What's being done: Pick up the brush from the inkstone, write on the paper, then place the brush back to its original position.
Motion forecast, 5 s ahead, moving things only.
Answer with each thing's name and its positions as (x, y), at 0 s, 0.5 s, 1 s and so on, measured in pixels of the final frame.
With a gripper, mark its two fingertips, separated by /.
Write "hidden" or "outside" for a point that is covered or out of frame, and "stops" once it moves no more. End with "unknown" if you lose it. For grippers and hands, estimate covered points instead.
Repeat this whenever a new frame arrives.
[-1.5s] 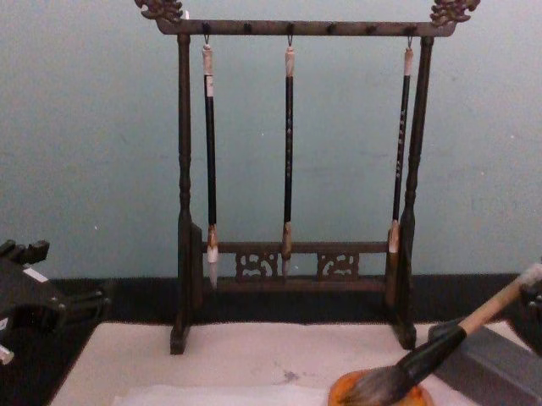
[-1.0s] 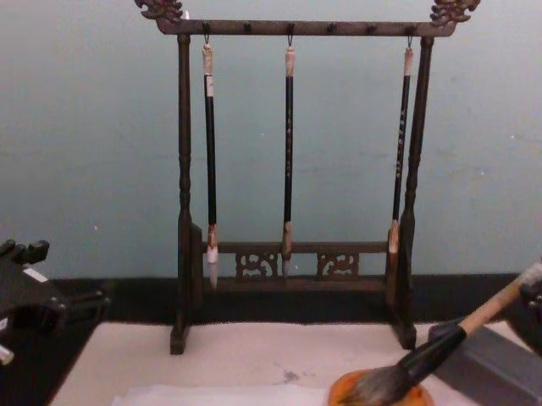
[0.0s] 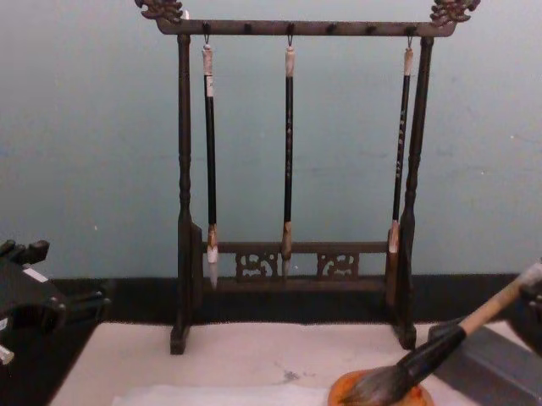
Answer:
large calligraphy brush: (440, 346) (440, 346) (440, 346) (440, 346) (440, 346) (440, 346) (440, 346) (439, 344) (437, 331) (435, 311) (433, 291)
robot's right gripper: (524, 287)/outside outside outside (523, 254)/outside (500, 241)/(529, 293) (501, 243)/(527, 292) (507, 254)/(522, 280) (514, 263)/(519, 273) (514, 264)/(519, 273) (514, 264)/(519, 273) (511, 228)/(516, 238)

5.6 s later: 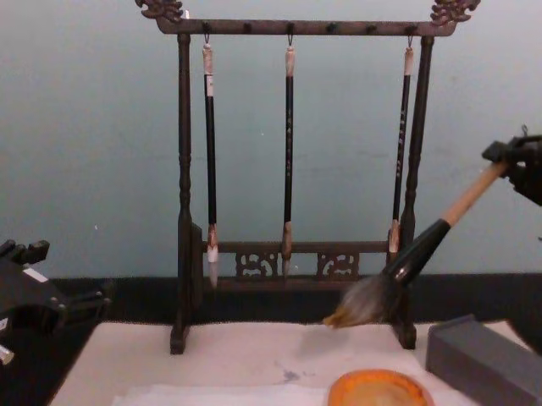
large calligraphy brush: (424, 246) (367, 224) (304, 250) (300, 252) (299, 253) (289, 252) (278, 261) (286, 287) (294, 313) (255, 306) (214, 304)
robot's right gripper: (496, 152)/(501, 161) (391, 96)/(399, 99) (281, 121)/(290, 117) (277, 123)/(286, 119) (275, 124)/(285, 120) (275, 124)/(285, 120) (225, 120)/(234, 116) (187, 191)/(198, 186) (257, 197)/(266, 192) (258, 167)/(268, 163) (176, 157)/(187, 152)

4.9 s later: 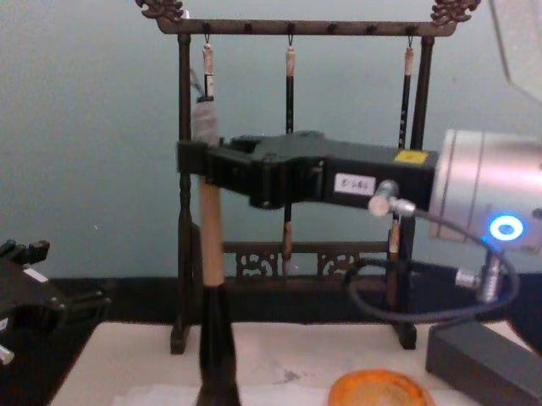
large calligraphy brush: (214, 294) (233, 322) (272, 316) (287, 299) (292, 273) (294, 237) (334, 230) (378, 219) (398, 216) (399, 216) (410, 198)
robot's right gripper: (187, 147)/(198, 142) (202, 195)/(213, 189) (256, 184)/(266, 179) (261, 181)/(270, 176) (265, 157)/(275, 152) (275, 102)/(284, 98) (311, 105)/(320, 101) (368, 91)/(377, 89) (392, 91)/(401, 89) (389, 91)/(398, 89) (410, 75)/(419, 75)

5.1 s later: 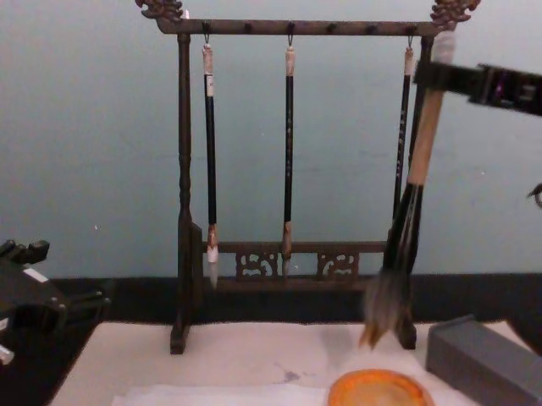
large calligraphy brush: (412, 194) (428, 185) (429, 265) (447, 316) (445, 324) (443, 333) (438, 338) (438, 339) (441, 344) stops
robot's right gripper: (425, 67)/(434, 67) (489, 68)/(495, 76) (524, 168)/(528, 179) (535, 225)/(538, 236) (531, 255)/(535, 266) (516, 250)/(521, 260) (507, 252)/(513, 261) (510, 256)/(515, 266) (515, 266)/(520, 276) (514, 263)/(520, 276) (505, 250)/(525, 288)

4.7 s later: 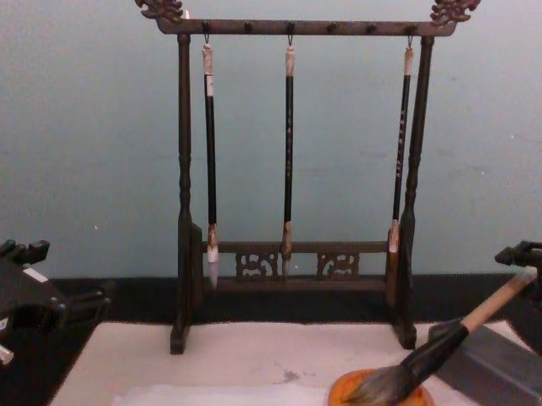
robot's right gripper: (510, 257)/(522, 281) (503, 244)/(528, 294) (517, 248)/outside (537, 235)/outside (510, 263)/outside (509, 279)/outside stops

